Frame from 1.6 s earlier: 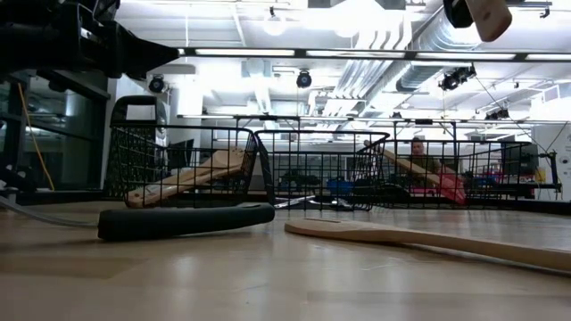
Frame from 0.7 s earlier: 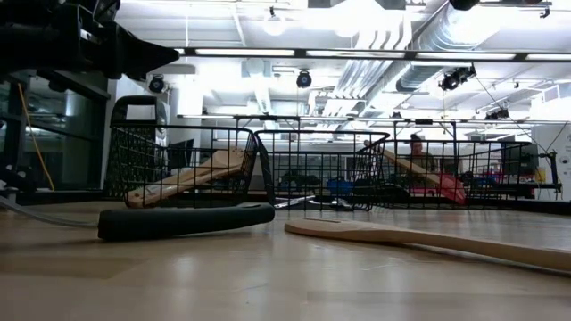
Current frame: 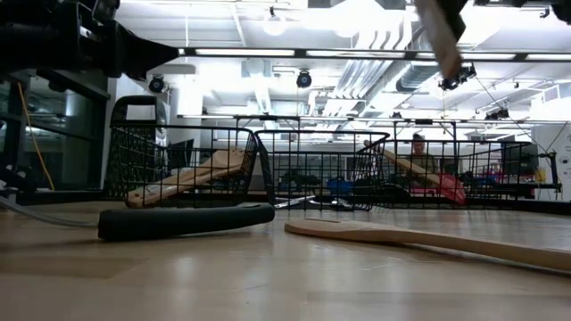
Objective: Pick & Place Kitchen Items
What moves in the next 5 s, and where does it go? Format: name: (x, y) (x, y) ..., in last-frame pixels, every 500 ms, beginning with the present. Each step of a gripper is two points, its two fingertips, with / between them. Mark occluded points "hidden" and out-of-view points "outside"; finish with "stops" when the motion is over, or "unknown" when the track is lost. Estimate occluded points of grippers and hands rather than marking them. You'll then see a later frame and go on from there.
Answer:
wooden spoon: (428, 13) (381, 32) (345, 49) (346, 52) (329, 45) (315, 44) (314, 42) (314, 40) (303, 42) (278, 50) (254, 58)
robot's left gripper: (178, 50)/(177, 50) (184, 42)/(176, 30) (236, 38)/(233, 26) (295, 55)/(298, 49) (310, 59)/(316, 55) (300, 78)/(308, 74) (299, 85)/(306, 79) (298, 90)/(300, 89) (295, 96)/(296, 95) (290, 100)/(291, 99) (231, 95)/(232, 94)
robot's right gripper: outside outside (347, 31)/(349, 40) (353, 33)/(356, 41) (330, 27)/(335, 34) (325, 18)/(331, 24) (322, 17)/(328, 24) (324, 15)/(329, 22) (323, 15)/(328, 21) (339, 11)/(361, 25) (353, 15)/(380, 27)

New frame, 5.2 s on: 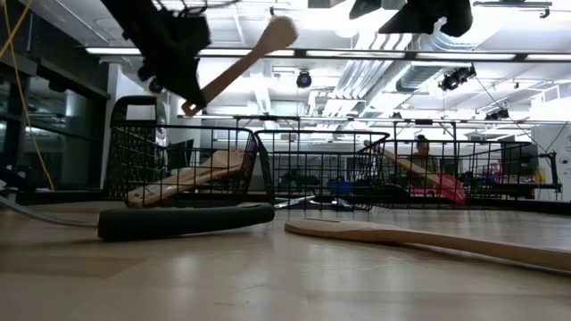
wooden spoon: (241, 66) (209, 106) (196, 129) (199, 132) (201, 135) (201, 137) (200, 138) (199, 140) (189, 161) (183, 176) (183, 176)
robot's left gripper: (205, 105)/(206, 105) (172, 132)/(173, 132) (155, 151)/(157, 151) (159, 159)/(160, 159) (161, 161)/(163, 161) (160, 162)/(161, 162) (160, 162)/(162, 162) (160, 161)/(162, 162) stops

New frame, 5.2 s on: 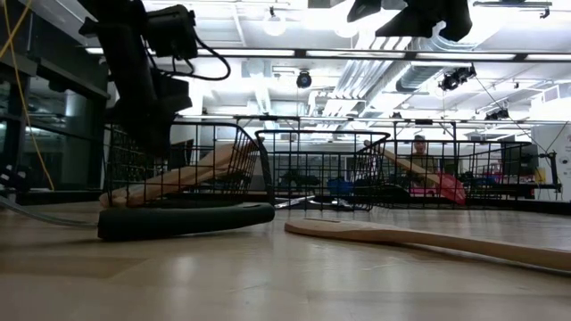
robot's left gripper: (159, 157)/(167, 158) (164, 145)/(172, 145) (167, 135)/(175, 133) (180, 101)/(186, 96) (184, 70)/(187, 63) outside (156, 8)/outside (121, 64)/(107, 43) (111, 99)/(102, 74) (101, 145)/(95, 126) (97, 150)/(92, 141)
robot's right gripper: (351, 18)/(377, 31) (351, 18)/(377, 31) (351, 16)/(377, 30) outside outside outside (391, 22)/(400, 62) (432, 27)/(431, 67) (451, 16)/(443, 60) stops

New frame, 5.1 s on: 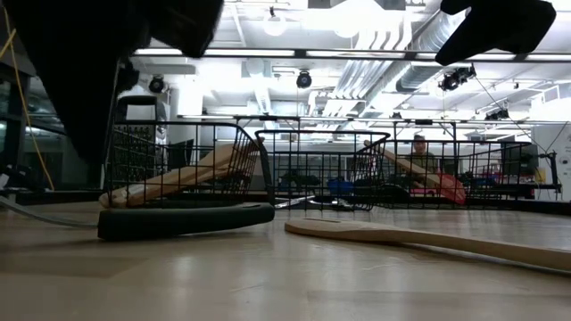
black spatula: (103, 220) (103, 220) (103, 220) (102, 220) (96, 217) (112, 152) (164, 83) (221, 38) (253, 11) (264, 11) (266, 12)
robot's left gripper: (95, 161)/(90, 155) (79, 181)/(70, 180) (46, 219)/(22, 225) (6, 244)/outside outside (55, 162)/(46, 165) (174, 93)/(170, 94) (257, 41)/(259, 44) outside/(287, 0) (289, 9)/(293, 13) (292, 8)/(296, 12)
robot's right gripper: (451, 14)/(444, 60) (452, 14)/(445, 60) (453, 12)/(446, 59) (455, 10)/(446, 59) (455, 10)/(446, 59) (457, 9)/(445, 57) outside/(442, 5) outside outside outside outside

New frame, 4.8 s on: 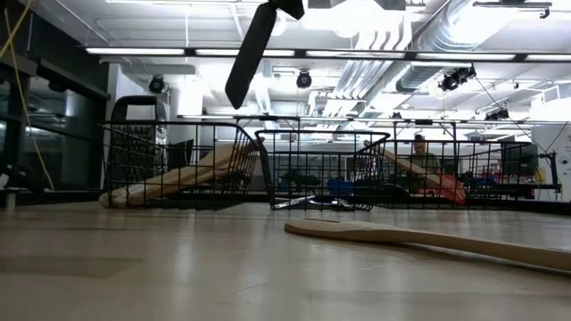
black spatula: (266, 12) (267, 12) (268, 13) (269, 13) (297, 25) (335, 29) (380, 29) (400, 38) (417, 47) (414, 92) (455, 136)
robot's left gripper: (292, 8)/(296, 12) (292, 8)/(296, 12) (293, 9)/(297, 13) (291, 10)/(299, 18) (289, 14)/(299, 26) (244, 19)/(251, 30) outside/(242, 3) (312, 58)/(320, 61) (387, 58)/(395, 47) (353, 22)/(357, 10) outside
robot's right gripper: outside outside outside outside outside outside outside outside outside (396, 49)/(396, 46) (420, 93)/(419, 91)

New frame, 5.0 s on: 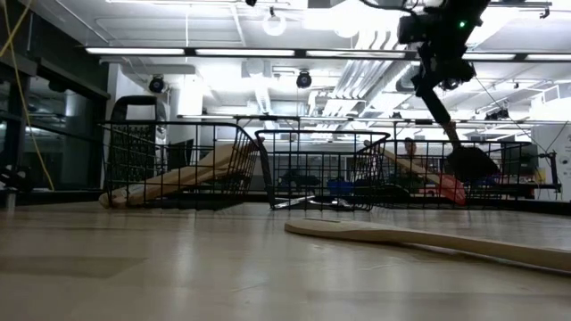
black spatula: (455, 136) (442, 149) (434, 158) (429, 171) (423, 190) stops
robot's left gripper: outside outside (290, 1)/outside (290, 2)/outside (286, 6)/outside (272, 10)/outside (256, 33)/(254, 23) (241, 43)/(238, 32) (237, 24)/(231, 11) outside outside
robot's right gripper: (420, 93)/(419, 91) (405, 124)/(401, 122) (405, 152)/(401, 150) (405, 151)/(397, 148) (395, 142)/(387, 138) (394, 110)/(392, 104) (403, 62)/(404, 65) (451, 9)/(443, 37) outside outside outside

